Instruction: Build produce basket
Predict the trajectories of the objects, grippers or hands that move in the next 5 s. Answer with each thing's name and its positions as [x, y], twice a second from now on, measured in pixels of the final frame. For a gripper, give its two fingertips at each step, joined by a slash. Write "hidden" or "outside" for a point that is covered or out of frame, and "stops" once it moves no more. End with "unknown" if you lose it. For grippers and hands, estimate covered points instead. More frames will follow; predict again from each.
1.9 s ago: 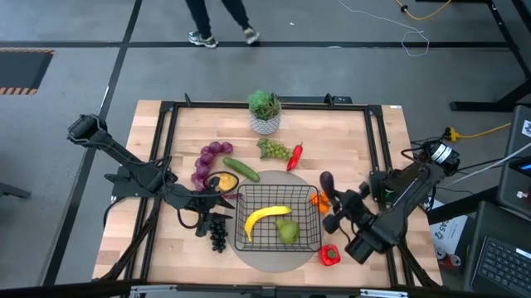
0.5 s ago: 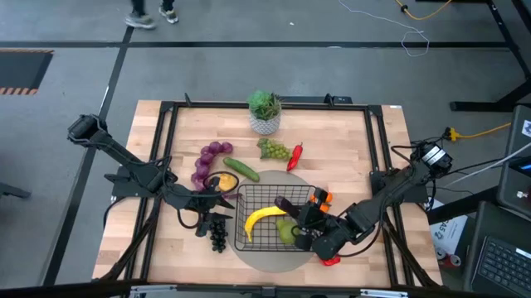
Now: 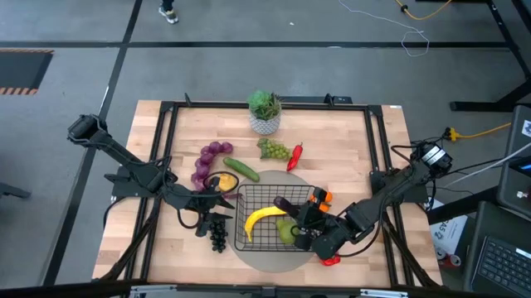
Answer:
robot's right gripper: [288, 212]/[291, 206] [288, 213]/[290, 207] [288, 215]/[290, 208] [286, 221]/[289, 209] [291, 236]/[292, 224] [290, 236]/[291, 224] [295, 239]/[295, 227] [317, 206]/[319, 195] [328, 195]/[334, 186] [331, 199]/[336, 191] [323, 201]/[327, 193]

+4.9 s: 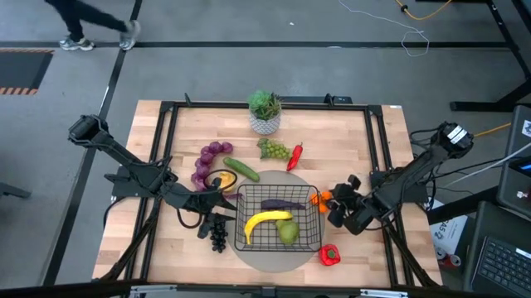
cluster of small oranges: [321, 201] [321, 201] [321, 200] [320, 199] [325, 179] [310, 173] [295, 195] [287, 200] [278, 204] [264, 211] [264, 211]
robot's right gripper: [324, 200]/[329, 192] [319, 199]/[323, 191] [317, 198]/[321, 191] [318, 195]/[318, 194] [329, 177]/[329, 177] [307, 172]/[307, 172] [293, 195]/[293, 195] [281, 202]/[281, 201] [279, 203]/[279, 196] [278, 207]/[280, 193] [298, 219]/[299, 206]

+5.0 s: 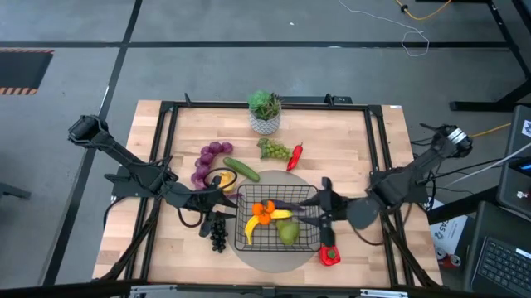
robot's right gripper: [298, 219]/[299, 206] [329, 234]/[331, 223] [336, 258]/[337, 246] [330, 258]/[332, 248] [330, 256]/[331, 250] [328, 249]/[328, 249] [330, 265]/[330, 265] [329, 266]/[329, 266] [333, 262]/[333, 253] [329, 268]/[330, 256] [330, 266]/[331, 256]

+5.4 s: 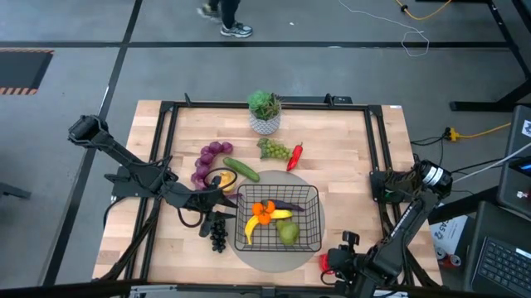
cluster of small oranges: [264, 211] [264, 211] [264, 211] [263, 210] [257, 209] [251, 208] stops
red bell pepper: [329, 263] [329, 262] [330, 257] [324, 254] [309, 241] [302, 215] [304, 192] [304, 184] [304, 175] [301, 187] [298, 199]
robot's right gripper: [331, 265]/[333, 256] [332, 263]/[332, 258] [335, 257]/[335, 256] [331, 258]/[331, 258] [316, 245]/[316, 245] [309, 211]/[309, 210] [307, 194]/[307, 193] [299, 199]/[299, 199] [308, 179]/[308, 178] [307, 190]/[307, 189] [309, 205]/[308, 205]

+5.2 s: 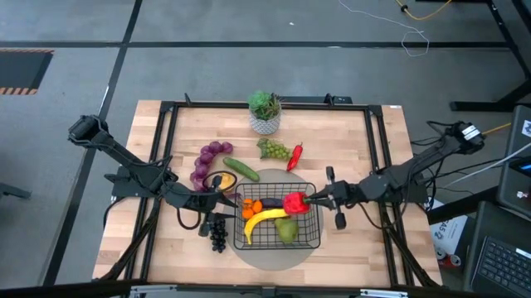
robot's left gripper: [239, 208]/[237, 216] [239, 208]/[237, 216] [239, 208]/[237, 216] [239, 208]/[237, 216] [240, 190]/[240, 198] [222, 155]/[227, 161] [215, 159]/[220, 163] [220, 168]/[224, 172] stops
robot's right gripper: [307, 201]/[306, 201] [303, 204]/[302, 201] [300, 198]/[300, 190] stops

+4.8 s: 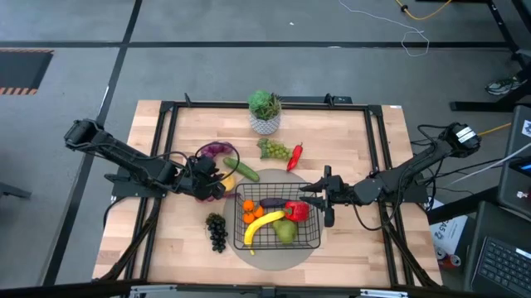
yellow pomegranate: [225, 181] [225, 181] [226, 174] [234, 182] [246, 201] [254, 212] [254, 213] [266, 212] [272, 212] [276, 212] [278, 213]
robot's left gripper: [221, 171]/[224, 175] [222, 173]/[223, 173] [223, 170]/[223, 170] [232, 165]/[232, 165] [245, 194]/[245, 194] [249, 208]/[249, 208] [249, 210]/[249, 210] [249, 209]/[249, 211] [249, 209]/[249, 211] [244, 198]/[244, 199] [239, 186]/[239, 188]

